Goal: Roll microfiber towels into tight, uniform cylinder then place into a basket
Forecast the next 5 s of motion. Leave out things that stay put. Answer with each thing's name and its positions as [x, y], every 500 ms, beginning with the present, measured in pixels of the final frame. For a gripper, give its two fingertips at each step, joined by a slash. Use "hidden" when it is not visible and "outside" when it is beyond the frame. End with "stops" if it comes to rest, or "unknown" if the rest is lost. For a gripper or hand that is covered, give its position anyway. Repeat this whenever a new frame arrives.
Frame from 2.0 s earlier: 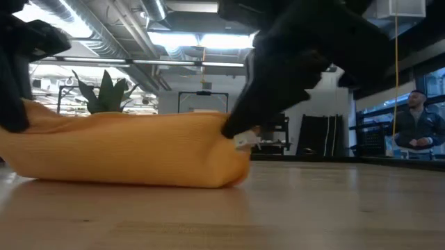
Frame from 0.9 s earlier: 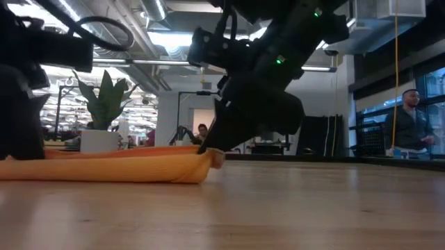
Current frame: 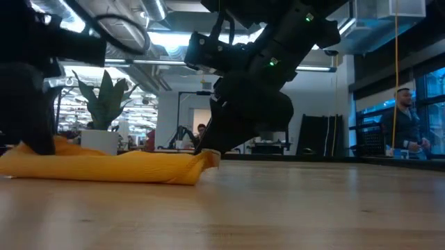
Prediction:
orange microfiber towel: [104, 164] [96, 149] [95, 152] [94, 154] [94, 155] [94, 156] stops
robot's left gripper: [50, 155]/[48, 158] [58, 112]/[57, 115] [48, 125]/[46, 128] [53, 126]/[51, 129] [60, 116]/[59, 120] [43, 120]/[40, 123] [68, 119]/[67, 121] [80, 119]/[80, 123] [52, 94]/[50, 97] outside outside
robot's right gripper: [194, 164]/[196, 157] [193, 163]/[196, 157] [193, 163]/[196, 157] [193, 163]/[196, 157] [193, 162]/[196, 155] [193, 162]/[196, 155] [193, 162]/[195, 155] [196, 149]/[198, 143] [184, 85]/[182, 84] [137, 144]/[134, 129] [131, 180]/[132, 163]

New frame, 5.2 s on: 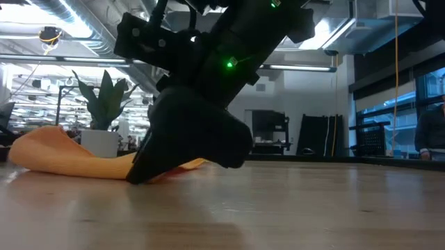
orange microfiber towel: [94, 160] [97, 159] [97, 159] [106, 163] [105, 159] [103, 155] [101, 152] [100, 154] [101, 153] [108, 148] [114, 146]
robot's left gripper: outside [0, 100]/outside [32, 143]/[18, 151] [43, 164]/[32, 172] [6, 174]/[5, 174] outside [10, 132]/[10, 132] outside outside [39, 130]/[39, 130] [58, 135]/[58, 135]
robot's right gripper: [137, 182]/[141, 167] [154, 178]/[155, 177] [153, 180]/[153, 180] [153, 181]/[153, 181] [162, 179]/[162, 179] [175, 177]/[175, 176] [167, 132]/[167, 132] [169, 146]/[169, 146] [168, 146]/[168, 146] [161, 122]/[162, 121] [168, 126]/[168, 126]

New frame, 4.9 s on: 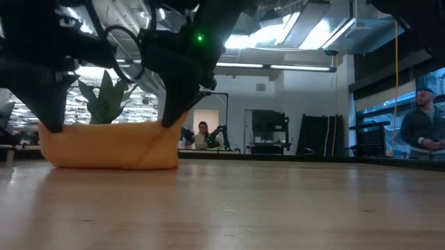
orange microfiber towel: [113, 145] [121, 151] [121, 158] [105, 159] [89, 151] [87, 142] [87, 157] [94, 165] [94, 130] [102, 133] [108, 155]
robot's left gripper: [56, 131]/[56, 131] [72, 141]/[72, 141] [67, 156]/[67, 156] [17, 166]/[17, 166] outside outside outside outside outside outside outside
robot's right gripper: [166, 125]/[167, 125] [171, 141]/[171, 141] [171, 158]/[171, 158] [174, 175]/[174, 175] [172, 142]/[172, 142] [158, 93]/[158, 94] [155, 127]/[155, 128] [169, 163]/[169, 164] [165, 93]/[165, 95] [181, 43]/[180, 46] [179, 115]/[179, 117]

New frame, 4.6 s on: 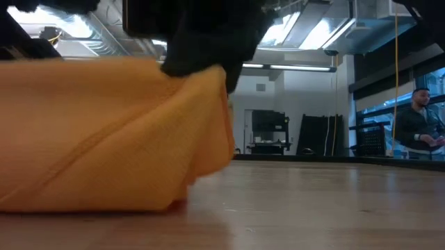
orange microfiber towel: [104, 135] [109, 160] [111, 173] [115, 173] [114, 173] [113, 174] [111, 175] [110, 174] [108, 175] [108, 175] [106, 167]
robot's left gripper: outside outside outside [9, 170]/outside [19, 155]/[5, 156] [11, 119]/outside outside outside outside outside outside
robot's right gripper: [182, 59]/[182, 62] [175, 127]/[175, 128] [172, 163]/[172, 165] [168, 152]/[171, 173] [162, 109]/[167, 138] [168, 90]/[163, 111] [148, 164]/[136, 150] [137, 161]/[121, 144] [157, 206]/[135, 179] [153, 223]/[145, 200] [151, 209]/[151, 207]

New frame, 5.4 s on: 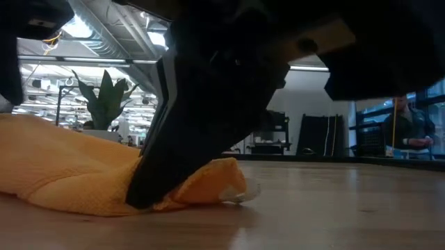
orange microfiber towel: [106, 170] [106, 170] [106, 170] [107, 169] [118, 164] [130, 159] [139, 154] [137, 156] [137, 156] [136, 157] [130, 147]
robot's left gripper: [12, 103]/outside outside outside [7, 163]/outside [4, 194]/outside outside outside outside outside outside outside
robot's right gripper: [138, 202]/[138, 201] [139, 201]/[139, 199] [137, 197]/[136, 196] [134, 192]/[134, 192] [133, 192]/[133, 191] [140, 195]/[140, 194] [153, 141]/[152, 142] [147, 141]/[146, 142] stops

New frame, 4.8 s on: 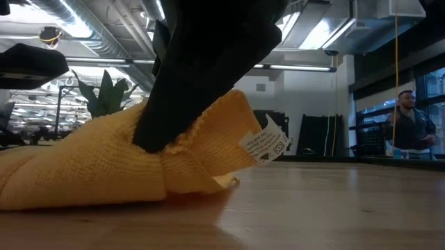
orange microfiber towel: [136, 158] [123, 132] [116, 108] [114, 98] [114, 108] [118, 126] [114, 148] [109, 171] [111, 171] [114, 167] [117, 164]
robot's right gripper: [146, 141]/[146, 142] [143, 132]/[143, 133] [154, 64]/[155, 68] [188, 14]/[187, 21] [169, 35]/[168, 42] [184, 80]/[183, 87] [169, 168]/[170, 170] [163, 167]/[163, 179] [144, 141]/[145, 173] [164, 98]/[159, 128] [141, 81]/[135, 106]

